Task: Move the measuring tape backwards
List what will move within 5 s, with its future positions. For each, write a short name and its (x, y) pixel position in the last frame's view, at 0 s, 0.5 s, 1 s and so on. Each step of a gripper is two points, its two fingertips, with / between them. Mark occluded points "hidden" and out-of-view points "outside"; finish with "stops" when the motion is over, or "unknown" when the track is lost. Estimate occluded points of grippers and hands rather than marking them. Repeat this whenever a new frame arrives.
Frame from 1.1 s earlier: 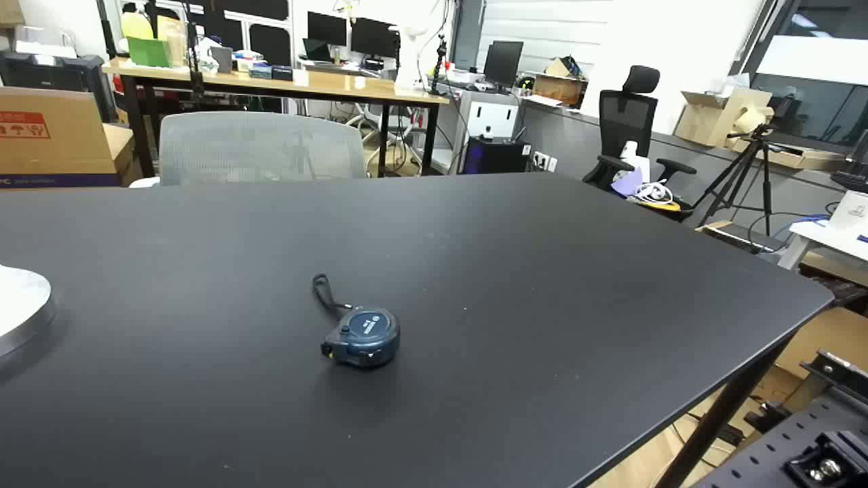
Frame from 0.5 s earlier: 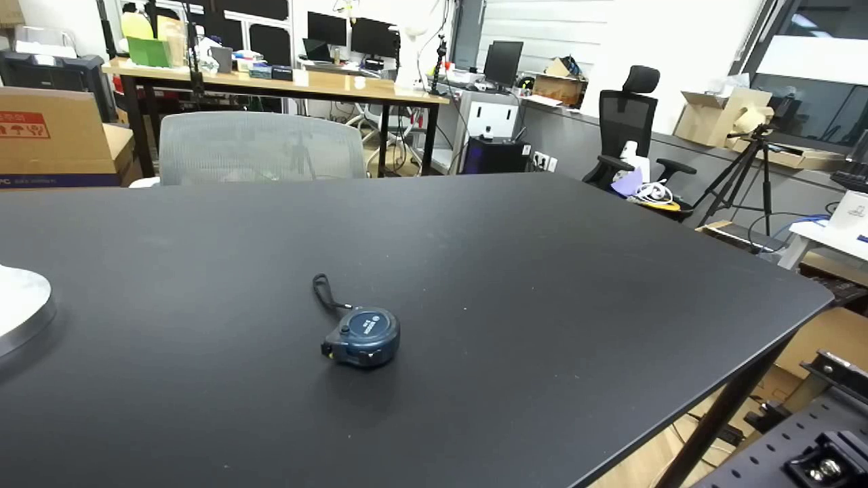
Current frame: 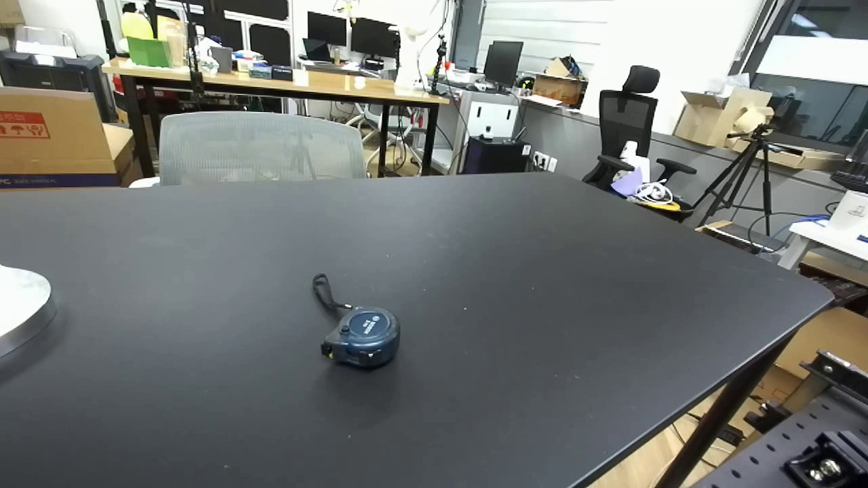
black two-finger gripper: outside outside (673, 80)/(713, 38) (534, 120)/(580, 92) (458, 230)/(521, 182) (409, 339)/(485, 268) (378, 378)/(446, 308) (340, 387)/(397, 317) (349, 331)/(392, 272) (351, 366)/(392, 298) (345, 375)/(378, 321)

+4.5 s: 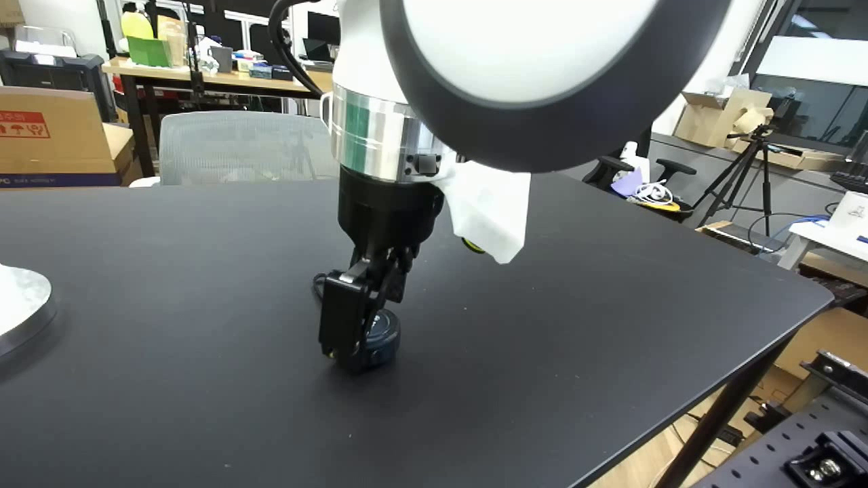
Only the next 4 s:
dark blue measuring tape: (361, 335) (353, 340) (342, 342) (315, 323) (294, 306) (274, 289) (262, 279) stops
black two-finger gripper: (351, 369)/(392, 300) (345, 375)/(377, 322) (335, 378)/(361, 339) (305, 355)/(336, 321) (280, 330)/(325, 293) (256, 305)/(314, 266) (253, 251)/(323, 216) (317, 156)/(391, 135) (372, 107)/(446, 96)

